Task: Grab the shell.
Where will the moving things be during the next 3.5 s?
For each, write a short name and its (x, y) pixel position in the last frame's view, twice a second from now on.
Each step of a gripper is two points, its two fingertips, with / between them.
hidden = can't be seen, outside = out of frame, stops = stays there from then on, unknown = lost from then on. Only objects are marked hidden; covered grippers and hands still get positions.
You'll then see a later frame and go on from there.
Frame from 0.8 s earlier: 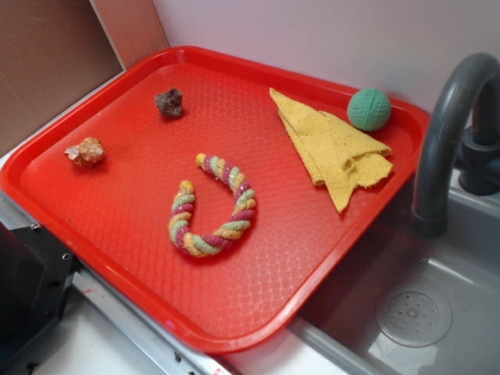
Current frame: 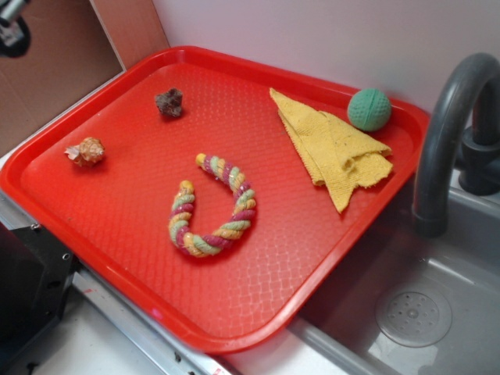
orange-brown seashell: (86, 152) (86, 152) (86, 152) (86, 152) (90, 149) (87, 139) (75, 85) (65, 42)
robot's right gripper: outside/(4, 59) outside/(54, 92) (23, 147)/(74, 118) (53, 165)/(100, 137) (74, 173)/(114, 147) (72, 174)/(108, 154) (55, 106)/(92, 96) (59, 54)/(92, 48)

